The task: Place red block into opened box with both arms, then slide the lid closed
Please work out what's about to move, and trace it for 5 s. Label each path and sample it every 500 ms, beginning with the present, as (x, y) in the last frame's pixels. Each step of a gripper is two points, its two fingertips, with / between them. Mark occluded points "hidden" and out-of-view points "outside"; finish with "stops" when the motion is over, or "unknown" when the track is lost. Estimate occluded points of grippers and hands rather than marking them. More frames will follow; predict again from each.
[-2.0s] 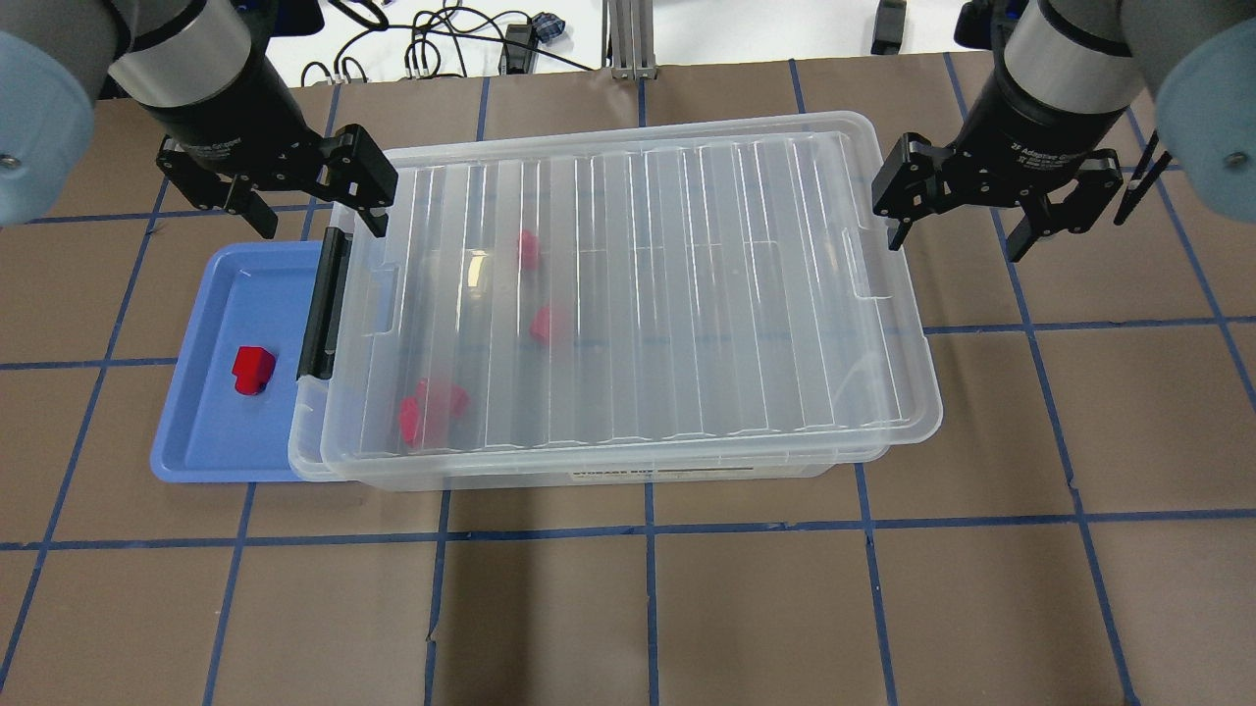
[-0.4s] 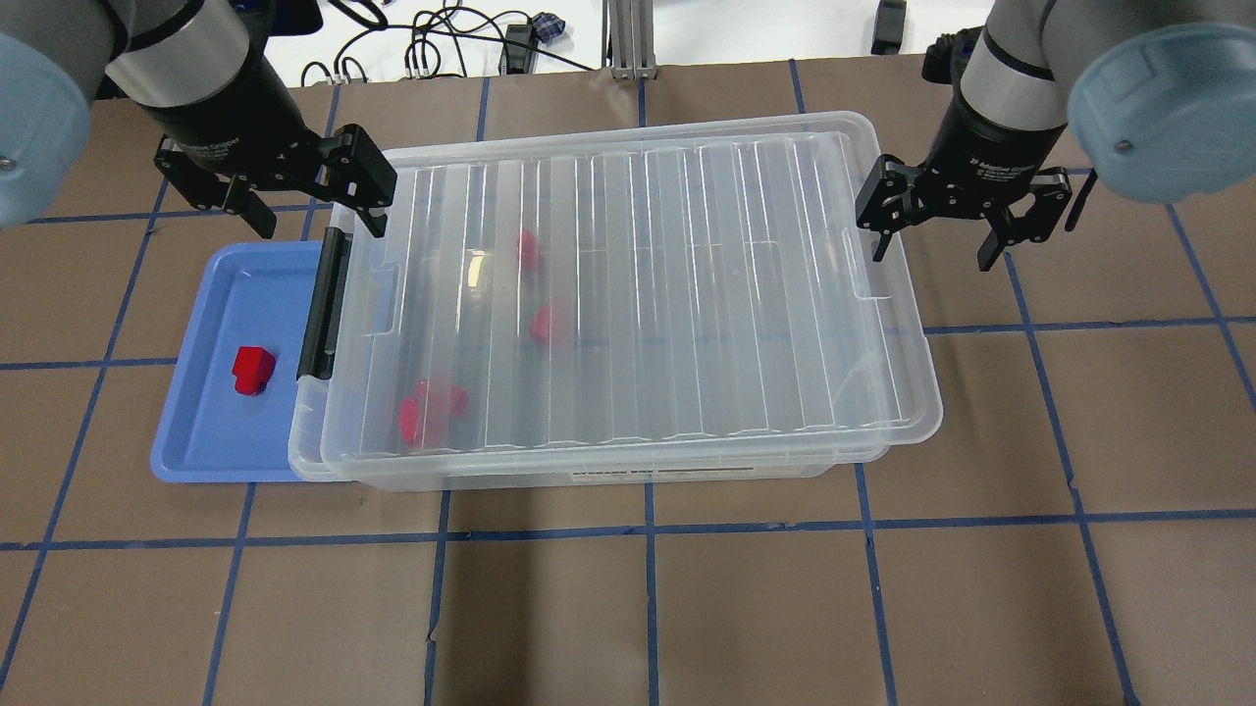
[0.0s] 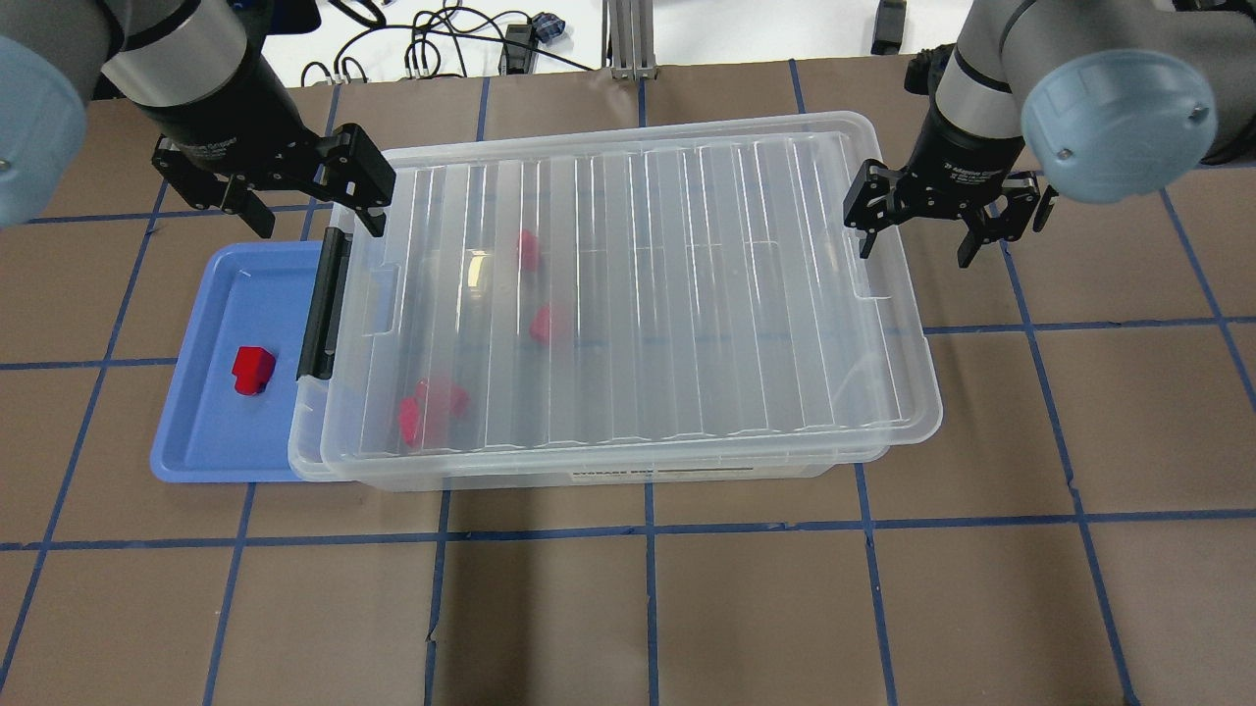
clear plastic lid: (624, 290) (624, 290) (624, 290) (628, 290) (667, 289) (717, 287) (758, 283) (788, 281) (803, 280) (817, 279) (824, 278)
robot's left gripper: (275, 229)/(377, 227) (276, 231)/(378, 228) (276, 231)/(377, 228) (275, 231)/(377, 228) (277, 230)/(379, 228) (277, 229)/(379, 226) (277, 229)/(379, 226) (276, 229)/(378, 227) (262, 223)/(365, 220) (135, 235)/(233, 219) (118, 294)/(195, 290)
robot's right gripper: (867, 250)/(958, 259) (870, 241)/(958, 250) (874, 248)/(960, 257) (889, 246)/(975, 257) (918, 245)/(1005, 254) (980, 239)/(1069, 245) (1021, 238)/(1111, 242) (1052, 238)/(1142, 238) (1067, 238)/(1159, 236) (1081, 237)/(1173, 234) (1091, 231)/(1186, 227)

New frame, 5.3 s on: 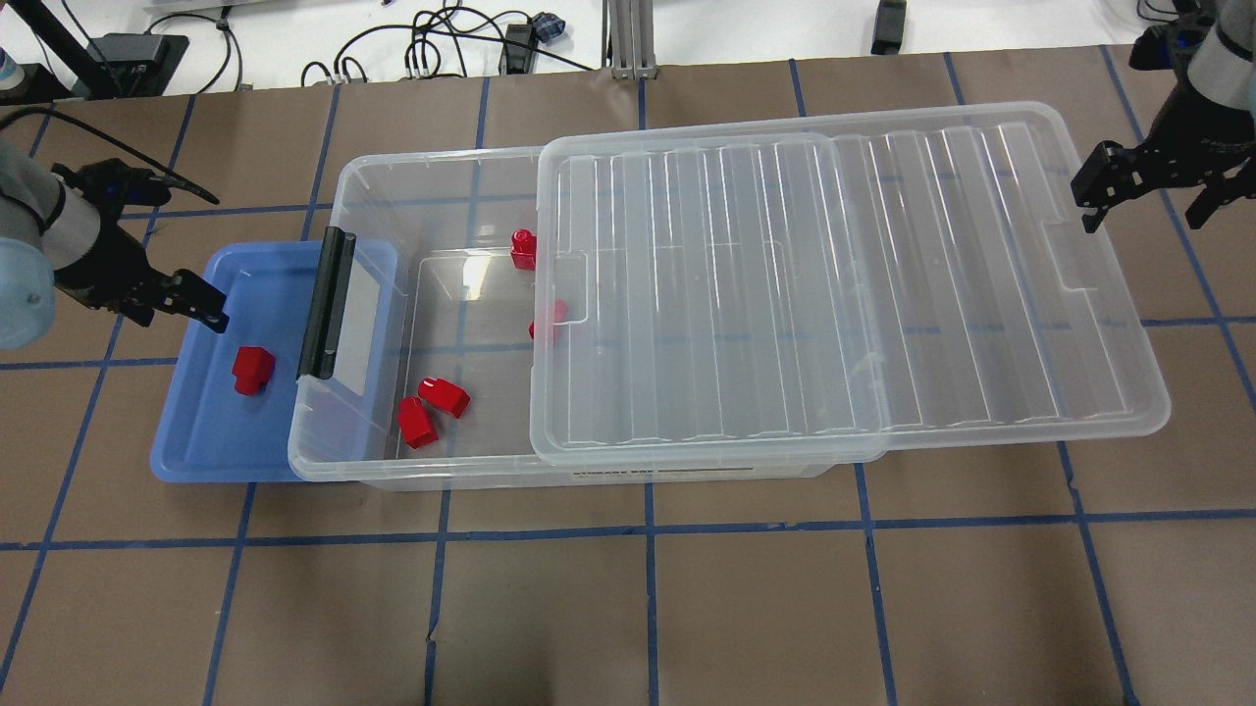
red block: (251, 369) (251, 369) (251, 369) (246, 369) (221, 342) (267, 298) (331, 260) (395, 285) (431, 309) (446, 327) (458, 340)
robot's left gripper: (154, 322)/(223, 327) (198, 359)/(261, 366) (219, 370)/(278, 375) (235, 367)/(263, 369) (211, 339)/(236, 339) (217, 262)/(246, 260) (326, 257)/(357, 253) (389, 283)/(418, 278) (428, 310)/(455, 307) (442, 330)/(469, 327) (450, 338)/(476, 335)
robot's right gripper: (1092, 224)/(1188, 221) (1084, 210)/(1186, 204) (1023, 190)/(1129, 183) (981, 198)/(1084, 196) (988, 178)/(1093, 177) (992, 174)/(1100, 172) (994, 177)/(1103, 175) (995, 186)/(1104, 184) stops

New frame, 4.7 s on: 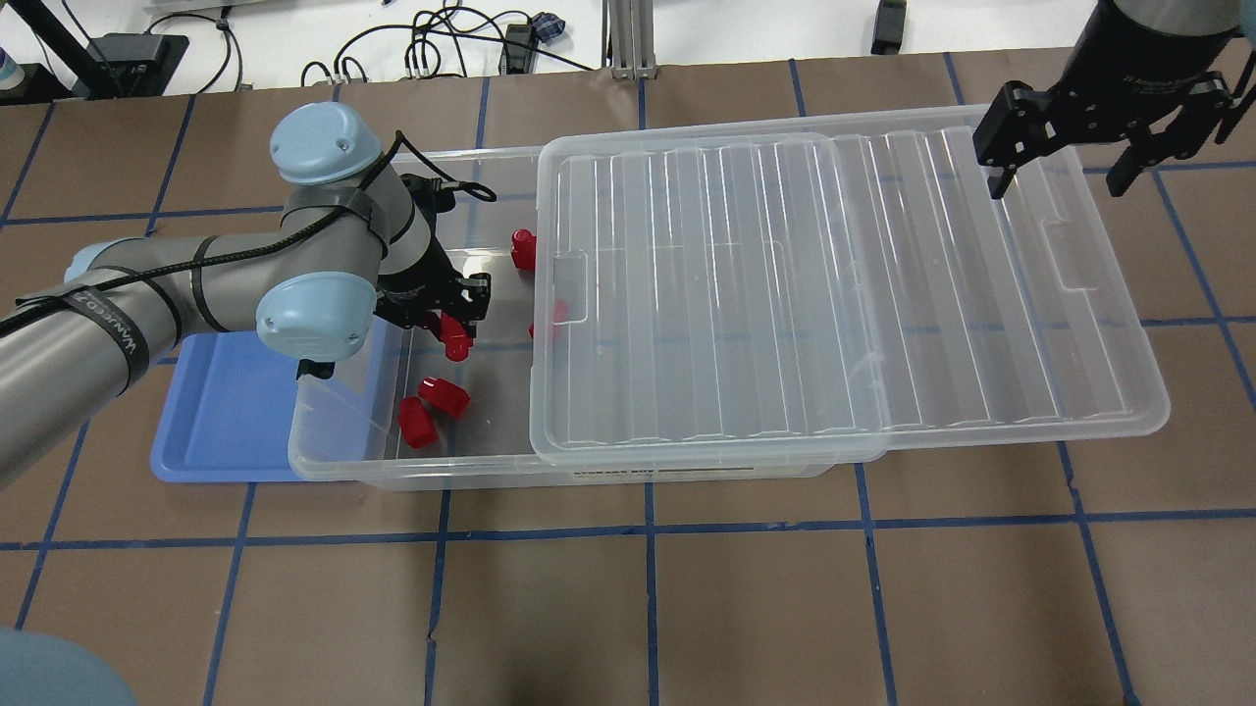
red block: (453, 335) (464, 344) (483, 349) stops
robot's left gripper: (447, 335)/(473, 332) (455, 344)/(480, 341) (427, 313)/(487, 305) (388, 249)/(466, 238) (312, 195)/(409, 185) (275, 229)/(374, 231) stops
robot's right gripper: (998, 190)/(1108, 188) (998, 191)/(1108, 189) (998, 191)/(1108, 189) (998, 191)/(1108, 189) (999, 190)/(1108, 188) (1072, 188)/(1181, 193) (1151, 195)/(1251, 191) (1150, 205)/(1242, 201) (1129, 233)/(1217, 230) (1121, 242)/(1208, 239) (1113, 249)/(1200, 248)

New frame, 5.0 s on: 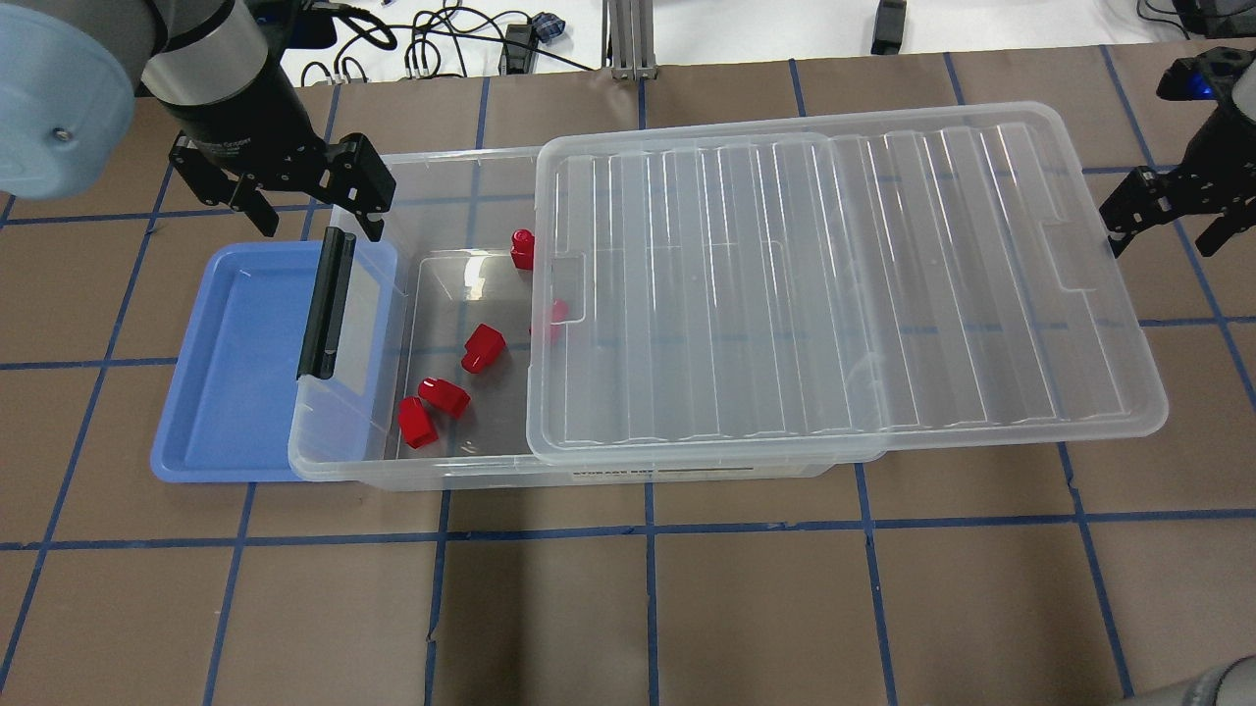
clear plastic lid: (822, 278) (803, 282) (765, 284) (725, 286) (660, 290) (634, 291) (617, 292) stops
robot's right gripper: (1112, 249)/(1199, 248) (1092, 246)/(1179, 245) (1062, 246)/(1151, 247) (1015, 245)/(1105, 249) (950, 244)/(1039, 251) (902, 246)/(990, 255) (907, 228)/(997, 236) (922, 172)/(1022, 181) (862, 182)/(965, 194) (877, 213)/(983, 221) (891, 213)/(999, 220)

